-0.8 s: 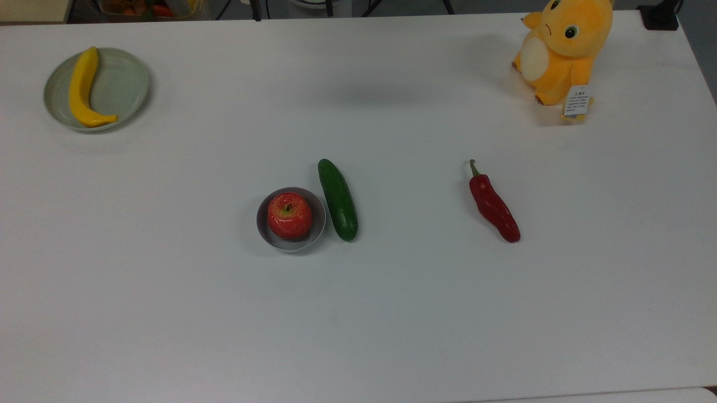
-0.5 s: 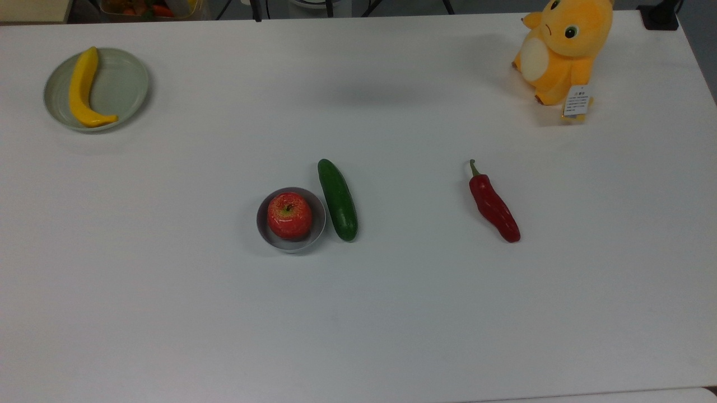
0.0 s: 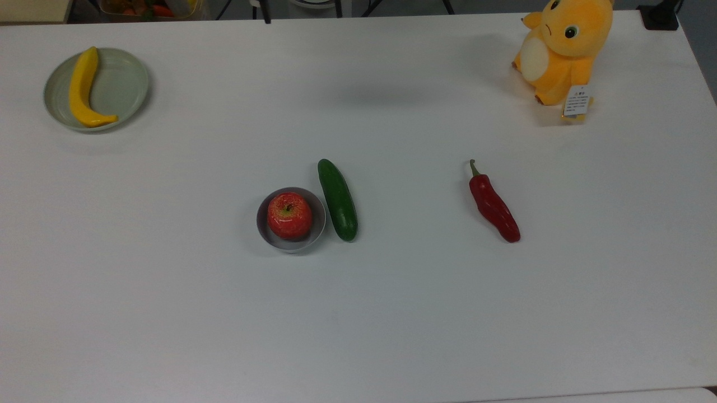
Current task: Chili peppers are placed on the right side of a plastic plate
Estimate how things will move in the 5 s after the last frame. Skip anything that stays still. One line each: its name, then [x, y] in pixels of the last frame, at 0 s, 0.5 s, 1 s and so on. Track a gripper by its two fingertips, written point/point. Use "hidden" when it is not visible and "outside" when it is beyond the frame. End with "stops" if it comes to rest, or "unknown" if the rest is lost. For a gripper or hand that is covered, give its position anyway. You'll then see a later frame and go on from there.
red chili pepper: [493, 205] [493, 205] [493, 205] [493, 205] [493, 205] [493, 205] [493, 205] [493, 207] [495, 206] [473, 155] [417, 83]
gripper: [271, 17]/[336, 12] [344, 29]/[408, 16] [446, 87]/[505, 72] [466, 158]/[518, 146] [472, 178]/[518, 166] [467, 190]/[511, 180] [464, 195]/[500, 187] [472, 196]/[488, 193] [476, 196]/[493, 193] [463, 143]/[484, 142] [401, 64]/[427, 64]

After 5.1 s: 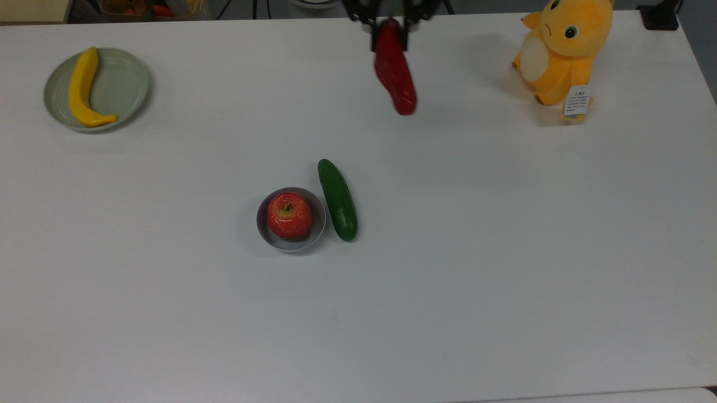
red chili pepper: [393, 64] [254, 47] [125, 29] [58, 35] [13, 49] [5, 71] [20, 92] [33, 104] stops
gripper: [375, 45]/[401, 45] [241, 27]/[267, 27] [110, 10]/[136, 10] [32, 11]/[56, 12] [2, 36]/[24, 36] outside/[4, 51] [4, 76]/[24, 76] outside/[41, 77] outside/[34, 76] outside/[26, 13] outside

